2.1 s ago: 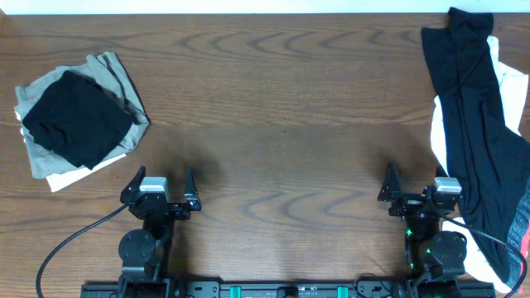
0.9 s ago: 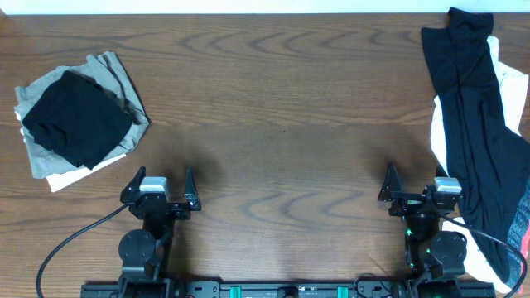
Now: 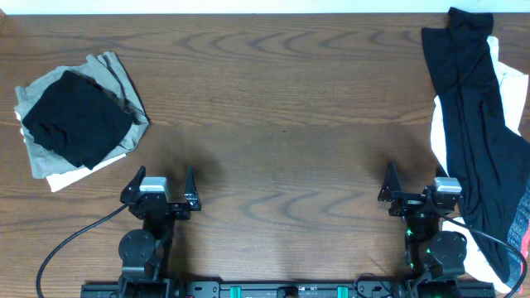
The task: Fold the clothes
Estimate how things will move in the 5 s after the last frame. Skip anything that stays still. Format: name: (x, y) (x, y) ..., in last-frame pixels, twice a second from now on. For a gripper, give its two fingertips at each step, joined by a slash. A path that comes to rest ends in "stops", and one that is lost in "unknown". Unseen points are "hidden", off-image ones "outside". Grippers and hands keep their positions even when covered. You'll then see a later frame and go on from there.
black leggings with red waistband: (479, 142) (479, 142) (479, 142) (479, 142) (479, 142) (479, 142) (479, 141) (479, 140) (479, 137) (439, 108) (395, 101)
robot's left gripper: (146, 168)/(191, 169) (146, 168)/(191, 169) (148, 169)/(190, 168) (151, 172)/(194, 168) (145, 158)/(190, 152) (145, 158)/(191, 152) (145, 158)/(191, 152) (145, 158)/(191, 152) (145, 158)/(191, 152) (146, 157)/(191, 151) (151, 157)/(194, 150)
robot's right gripper: (391, 163)/(436, 167) (391, 163)/(436, 167) (386, 165)/(430, 167) (402, 166)/(451, 171) (402, 123)/(452, 126) outside outside outside outside (417, 68)/(417, 68) (313, 111)/(330, 109)

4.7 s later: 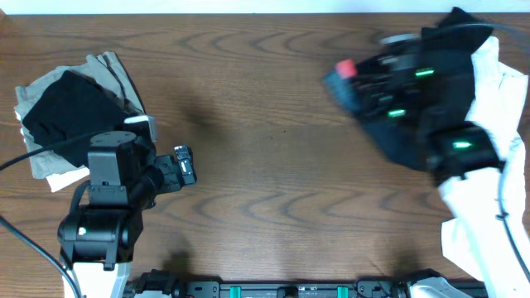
black leggings with red waistband: (418, 95) (383, 104) (369, 108) (369, 108) (368, 106) (352, 109) (347, 111) (345, 112) (344, 112) (330, 132) (318, 142)
robot's left gripper: (147, 156)/(192, 150) (154, 157)/(197, 150) (165, 158)/(206, 152) stops
robot's right gripper: (337, 85)/(342, 84) (340, 110)/(363, 110) (355, 122)/(384, 121) (341, 126)/(359, 125) (345, 128)/(345, 128) (301, 183)/(308, 175) (332, 163)/(351, 153) (315, 192)/(334, 182) (319, 189)/(321, 188) (281, 239)/(282, 238) (315, 188)/(322, 184)

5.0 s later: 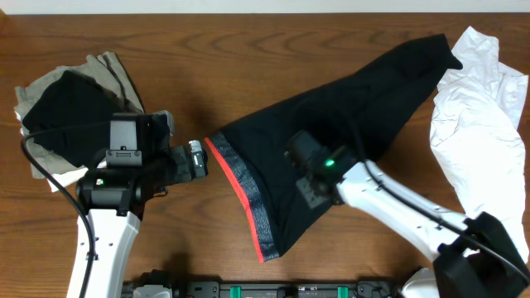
black leggings with red waistband: (318, 142) (318, 142) (318, 142) (307, 133) (288, 119) stops
crumpled white garment: (483, 153) (483, 153) (483, 153) (483, 153) (483, 153) (483, 153) (483, 153) (495, 151) (503, 148) stops
robot's left gripper: (167, 161)/(207, 154) (225, 151)/(226, 151) (248, 187)/(249, 186) (230, 153)/(231, 152) (192, 112)/(196, 109) (211, 144)/(217, 140) (214, 186)/(221, 185) (214, 185)/(221, 183) (213, 183)/(221, 182) stops
robot's right gripper: (315, 188)/(322, 184) (354, 158)/(368, 157) (372, 160)/(388, 161) (373, 166)/(390, 166) (400, 157)/(425, 164) (432, 175)/(454, 186) (439, 169)/(456, 181) (485, 171)/(500, 187) (493, 160)/(500, 177) (421, 90)/(444, 97) (401, 89)/(418, 96)

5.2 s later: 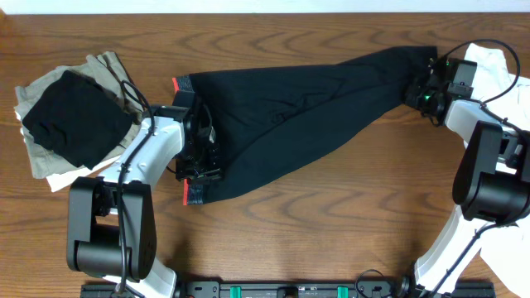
black leggings with red waistband: (286, 118) (287, 123) (305, 137) (305, 137) (302, 137) (297, 137) (292, 137) stops
robot's left gripper: (212, 182)/(224, 179) (212, 182)/(224, 179) (211, 185)/(223, 182) (211, 188)/(223, 186) (211, 199)/(225, 196) (187, 196)/(199, 187) (168, 191)/(179, 180) stops
robot's right gripper: (404, 91)/(410, 94) (425, 123)/(425, 123) (465, 154)/(478, 161) (464, 156)/(483, 166) (462, 156)/(481, 166) (457, 157)/(477, 168) (452, 164)/(478, 178) (438, 177)/(461, 191) (435, 171)/(459, 187) (442, 179)/(442, 179) (472, 125)/(475, 127)

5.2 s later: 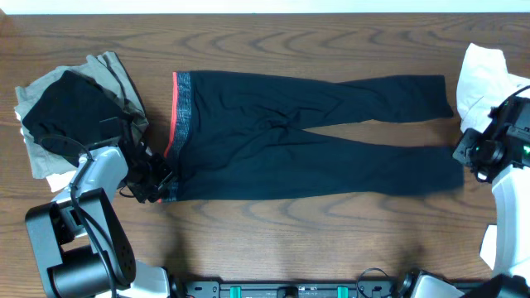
black leggings with red waistband: (292, 136) (292, 137) (292, 137) (292, 137) (292, 136) (290, 136) (286, 139) (281, 143) stops
robot's left gripper: (168, 191)/(179, 180) (168, 191)/(179, 180) (168, 191)/(179, 180) (168, 191)/(179, 180) (168, 191)/(179, 180) (166, 192)/(183, 176) (161, 203)/(185, 181) (153, 208)/(179, 187) (147, 205)/(175, 182) (146, 228)/(176, 198) (155, 230)/(182, 199)
robot's right gripper: (466, 150)/(477, 156) (472, 151)/(487, 159) (446, 162)/(460, 171) (450, 164)/(450, 164) (484, 134)/(484, 134) (468, 155)/(481, 162) (456, 170)/(473, 180) (451, 173)/(467, 184) (450, 170)/(466, 180) (444, 179)/(449, 183) (446, 180)/(446, 180)

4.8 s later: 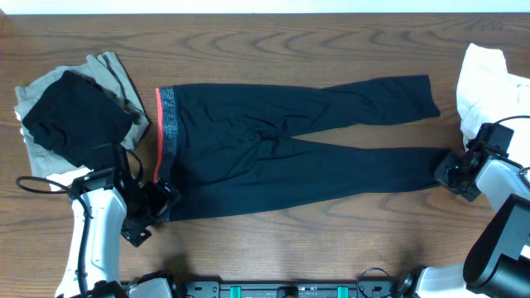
black leggings with red waistband: (277, 145) (277, 145) (277, 145) (277, 145) (277, 145) (278, 146) (288, 146) (291, 140) (280, 137) (277, 132) (276, 131)
robot's left gripper: (152, 230)/(180, 200) (161, 239)/(185, 205) (168, 227)/(180, 201) (171, 216)/(175, 205) (174, 214)/(174, 214) (163, 212)/(163, 212) (145, 206)/(146, 205) (137, 167)/(137, 167) (155, 139)/(156, 139) (150, 124)/(151, 124) (155, 125)/(156, 124)
robot's right gripper: (446, 180)/(446, 180) (446, 180)/(446, 180) (445, 179)/(446, 179) (445, 180)/(445, 180) (444, 180)/(444, 180) (449, 178)/(449, 178) (481, 186)/(481, 186) (488, 160)/(488, 160) (450, 123)/(450, 123) (443, 110)/(443, 110) (438, 93)/(440, 94)

